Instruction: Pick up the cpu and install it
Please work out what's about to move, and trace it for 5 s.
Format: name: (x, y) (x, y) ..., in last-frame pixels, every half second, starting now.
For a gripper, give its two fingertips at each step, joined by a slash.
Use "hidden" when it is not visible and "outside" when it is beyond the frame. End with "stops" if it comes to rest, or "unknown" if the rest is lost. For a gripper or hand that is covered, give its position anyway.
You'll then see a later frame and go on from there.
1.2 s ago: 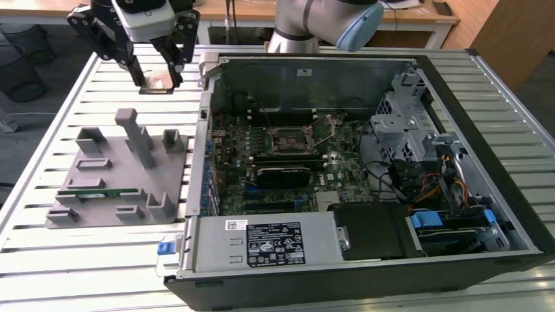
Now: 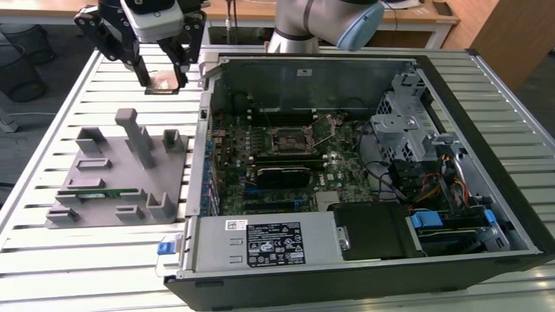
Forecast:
square silver CPU chip: (162, 82) (165, 82) (168, 82) (171, 82) (174, 82) (177, 83) (181, 83) (185, 83) (188, 83) (192, 83) (196, 83)
gripper: (183, 89)/(152, 88) (185, 89)/(154, 88) (187, 89)/(156, 88) (190, 89)/(159, 88) (194, 89)/(163, 88) (197, 89)/(166, 89) (201, 90)/(170, 89) (204, 90)/(173, 89) (208, 90)/(177, 89) (211, 90)/(180, 89) (215, 90)/(184, 89)

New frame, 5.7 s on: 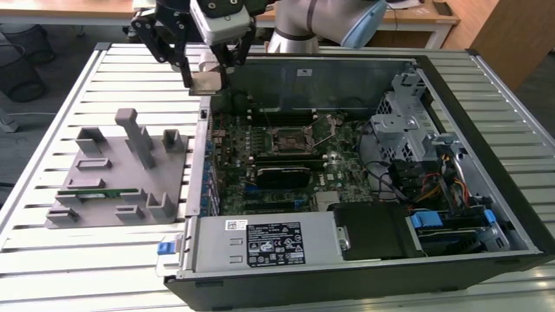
square silver CPU chip: (206, 83) (211, 83) (221, 83) (236, 83) (251, 82) (266, 82) (278, 82) (290, 81) (302, 81) (312, 81) (318, 81)
gripper: (225, 90)/(194, 89) (230, 90)/(200, 89) (239, 90)/(208, 89) (254, 89)/(224, 88) (268, 88)/(239, 88) (282, 88)/(253, 87) (293, 88)/(265, 87) (304, 88)/(276, 87) (316, 87)/(288, 87) (327, 87)/(299, 86) (330, 87)/(303, 87)

